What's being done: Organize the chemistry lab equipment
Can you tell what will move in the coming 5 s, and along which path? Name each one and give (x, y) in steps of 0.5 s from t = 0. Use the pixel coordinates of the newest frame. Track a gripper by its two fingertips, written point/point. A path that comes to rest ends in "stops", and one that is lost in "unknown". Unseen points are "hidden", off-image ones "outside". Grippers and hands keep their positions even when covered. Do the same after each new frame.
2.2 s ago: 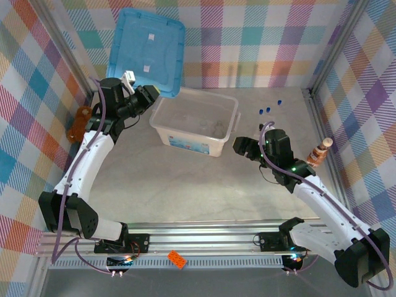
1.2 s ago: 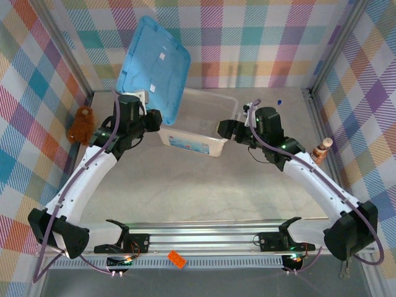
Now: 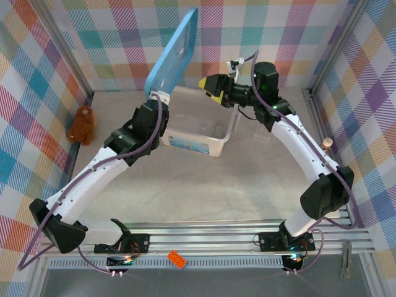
blue plastic lid: (174, 59) (196, 71) (202, 80) (204, 86) (208, 87) (209, 82) (208, 76) (208, 74) (236, 53) (237, 67) (239, 78)
robot's left gripper: (149, 109)/(153, 110) (158, 108)/(161, 110) (168, 110)/(170, 113) (174, 112)/(176, 115) (178, 114)/(180, 116) (180, 110)/(184, 115) (175, 105)/(185, 115) (171, 107)/(183, 118) (174, 110)/(186, 122) (161, 101)/(188, 113) (143, 111)/(167, 110)
robot's right gripper: (201, 85)/(207, 92) (216, 81)/(222, 90) (223, 57)/(228, 69) (218, 65)/(224, 78) (224, 78)/(224, 80) (227, 72)/(228, 75) (228, 68)/(228, 71) (226, 69)/(226, 72) (257, 44)/(257, 47) (255, 62)/(256, 65) (251, 80)/(251, 83)

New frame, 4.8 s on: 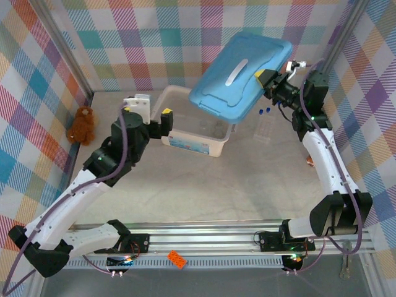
blue plastic lid: (239, 77) (238, 79) (227, 79) (212, 83) (202, 86) (202, 87) (194, 85) (183, 83) (170, 82) (166, 85) (167, 92)
robot's left gripper: (139, 107)/(167, 110) (151, 118)/(162, 107) (168, 116)/(168, 103) (179, 117)/(178, 103) (182, 109)/(181, 103) (178, 101)/(177, 99) (165, 94)/(165, 93) (155, 89)/(155, 88) (144, 88)/(143, 86) (142, 91)/(141, 89) (142, 95)/(142, 94)
robot's right gripper: (255, 74)/(255, 77) (252, 84)/(253, 86) (243, 81)/(243, 83) (226, 84)/(225, 86) (220, 86)/(220, 88) (220, 87)/(220, 89) (220, 89)/(220, 96) (222, 102)/(225, 111) (204, 130)/(211, 136) (189, 150)/(200, 154) (208, 138)/(219, 144)

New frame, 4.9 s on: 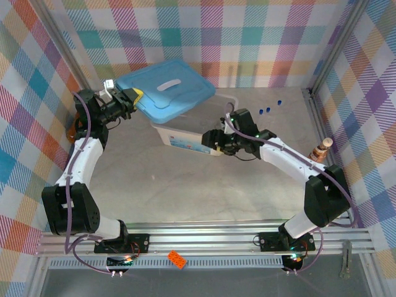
blue plastic lid: (167, 90) (168, 101) (170, 104) (175, 93) (171, 82) (136, 74) (120, 84) (113, 89) stops
translucent white storage bin: (196, 121) (197, 115) (198, 111) stops
robot's left gripper: (142, 94)/(142, 92) (145, 110)/(145, 108) (143, 105)/(143, 103) (147, 92)/(147, 91) (151, 86)/(151, 85) (118, 81)/(118, 79) (103, 96)/(103, 94) (100, 98)/(100, 97) (100, 101)/(100, 100) (99, 98)/(99, 96) (99, 97)/(99, 96)
robot's right gripper: (202, 142)/(214, 147) (217, 127)/(228, 134) (223, 108)/(232, 116) (228, 101)/(238, 109) (215, 112)/(224, 118) (183, 107)/(192, 112) (164, 99)/(172, 105) (154, 99)/(163, 105) (149, 103)/(158, 108) (149, 108)/(159, 112) (147, 116)/(159, 114)

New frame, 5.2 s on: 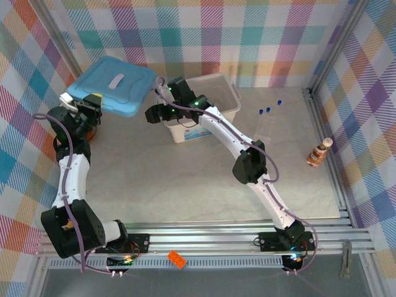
blue plastic lid: (114, 85) (141, 73) (172, 77) (196, 82) (202, 90) (200, 93) (199, 94) stops
robot's left gripper: (101, 97)/(101, 95) (122, 82)/(122, 80) (155, 83)/(155, 81) (173, 87)/(173, 86) (179, 92)/(179, 91) (175, 94)/(175, 92) (173, 94)/(173, 93) (175, 97)/(175, 96) (176, 97)/(176, 95) (177, 99)/(177, 98) (175, 102)/(175, 101)
robot's right gripper: (147, 119)/(159, 115) (167, 114)/(181, 111) (215, 110)/(228, 113) (239, 110)/(251, 117) (247, 111)/(258, 120) (246, 114)/(257, 123) stops

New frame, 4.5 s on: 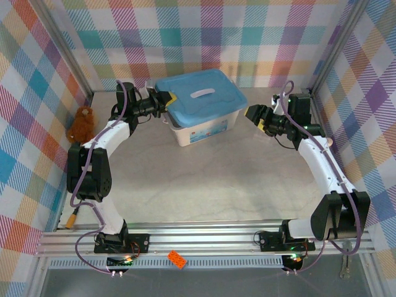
robot's left gripper: (177, 99)/(177, 98) (175, 102)/(175, 101) (172, 102)/(172, 100) (173, 99)/(173, 98) (174, 103)/(175, 101) (174, 102)/(174, 101) (173, 103)/(173, 101) (171, 104)/(172, 102) (167, 110)/(169, 105) (165, 112)/(170, 103) (163, 110)/(170, 101)
robot's right gripper: (246, 114)/(255, 122) (245, 114)/(254, 123) (241, 115)/(250, 124) (240, 114)/(249, 122) (238, 114)/(247, 123) (232, 97)/(241, 106) (224, 89)/(233, 97) (221, 82)/(230, 90) stops

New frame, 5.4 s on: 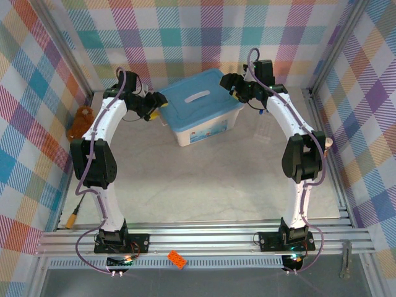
blue plastic lid: (197, 100) (199, 101) (200, 101) (199, 101) (199, 101) (197, 105) (190, 108) stops
translucent white storage bin: (200, 109) (200, 109) (200, 109) (200, 109) (200, 109) (197, 113) (191, 116) stops
robot's left gripper: (158, 114)/(166, 105) (159, 107)/(167, 100) (159, 107)/(168, 101) (158, 104)/(166, 97) (157, 104)/(165, 99) (154, 102)/(162, 97) (149, 100)/(157, 95) (132, 92)/(143, 86) (137, 110)/(149, 103) (142, 111)/(152, 103) (146, 115)/(153, 106)
robot's right gripper: (220, 84)/(230, 93) (221, 85)/(232, 93) (221, 81)/(231, 89) (216, 79)/(226, 87) (214, 82)/(225, 90) (210, 96)/(222, 102) (200, 104)/(213, 109) (220, 98)/(235, 104) (225, 108)/(240, 114) (222, 106)/(236, 114) (221, 106)/(232, 112)

